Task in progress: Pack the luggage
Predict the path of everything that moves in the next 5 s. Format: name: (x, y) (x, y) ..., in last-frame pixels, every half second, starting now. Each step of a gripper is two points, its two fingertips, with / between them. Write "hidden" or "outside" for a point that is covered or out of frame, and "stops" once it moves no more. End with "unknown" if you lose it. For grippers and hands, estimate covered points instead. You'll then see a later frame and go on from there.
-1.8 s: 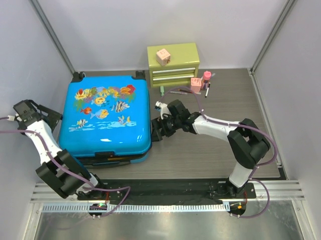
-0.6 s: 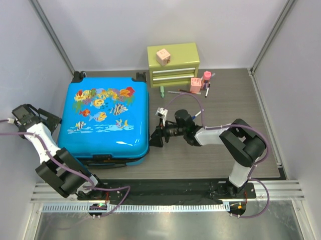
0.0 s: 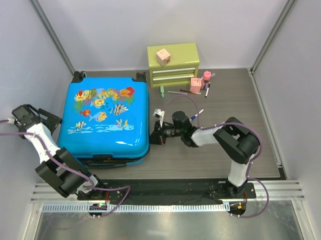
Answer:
robot's left gripper: (50, 139)/(60, 123) (51, 139)/(60, 123) (51, 138)/(60, 122) (51, 138)/(60, 121) (51, 137)/(60, 121) (51, 138)/(61, 121) (51, 137)/(61, 121) (52, 137)/(61, 120) (51, 138)/(60, 121) (50, 139)/(59, 122) (50, 144)/(55, 133)
robot's right gripper: (146, 142)/(146, 142) (146, 148)/(146, 148) (148, 153)/(149, 150) (147, 150)/(152, 139) (145, 147)/(148, 137) (146, 145)/(146, 145) (147, 153)/(147, 152) (147, 158)/(147, 158) (145, 163)/(145, 162) (142, 169)/(142, 169) (142, 169)/(142, 169)

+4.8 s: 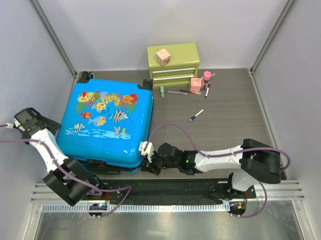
blue fish-print suitcase: (105, 125) (106, 125) (106, 124) (110, 123) (115, 122) (118, 122) (118, 123) (118, 123) (118, 123) (125, 123) (141, 121)
robot's left gripper: (50, 142)/(57, 128) (51, 142)/(56, 133) (53, 144)/(59, 128) (53, 151)/(59, 135) (65, 156)/(69, 141) (71, 156)/(74, 140) (71, 156)/(74, 140) (71, 156)/(74, 140) (72, 156)/(75, 140) (76, 153)/(81, 137) (86, 146)/(94, 133)
robot's right gripper: (141, 169)/(142, 169) (142, 169)/(142, 169) (146, 165)/(146, 165) (151, 160)/(151, 160) (161, 156)/(161, 156) (165, 162)/(165, 161) (161, 167)/(161, 167) (149, 171)/(149, 171) (133, 172)/(133, 172) (140, 170)/(141, 170) (157, 166)/(157, 166)

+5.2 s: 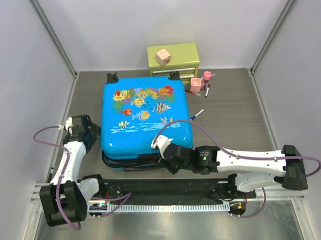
robot's right gripper: (163, 165)/(164, 165) (159, 164)/(159, 163) (152, 166)/(152, 165) (138, 169)/(139, 169) (146, 166)/(147, 164) (151, 171)/(159, 164) (151, 167)/(157, 164) (158, 163)/(167, 161) (169, 159)/(179, 158) (163, 159)/(171, 157) (162, 161)/(169, 159)

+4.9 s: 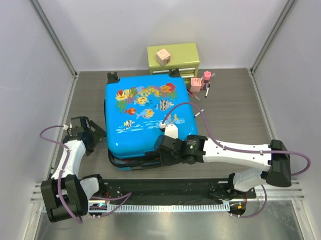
robot's right gripper: (162, 161)/(169, 159) (164, 161)/(170, 159) (167, 161)/(168, 161) (162, 164)/(163, 163) (158, 165)/(158, 165) (152, 170)/(153, 170) (153, 165)/(163, 161) (151, 162)/(160, 160) (149, 163)/(157, 161) (154, 163)/(158, 163) (157, 163)/(158, 163)

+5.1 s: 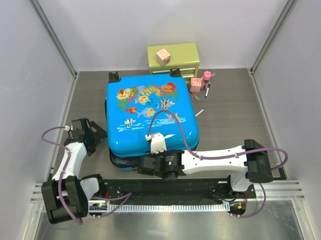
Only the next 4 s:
blue fish-print suitcase: (150, 119) (151, 120) (151, 120) (151, 120) (150, 124) (160, 129) (169, 133) (171, 129) (176, 125)
robot's left gripper: (96, 149)/(107, 136) (97, 149)/(108, 135) (96, 148)/(107, 135) (95, 147)/(106, 134) (94, 145)/(105, 132) (100, 143)/(113, 132) (104, 145)/(118, 135) (101, 151)/(115, 140) (112, 154)/(127, 146)
robot's right gripper: (157, 164)/(158, 163) (153, 165)/(154, 164) (151, 167)/(152, 166) (151, 166)/(152, 166) (145, 170)/(146, 170) (146, 179)/(147, 179) (162, 177)/(163, 176) (162, 174)/(163, 174) (173, 168)/(174, 167)

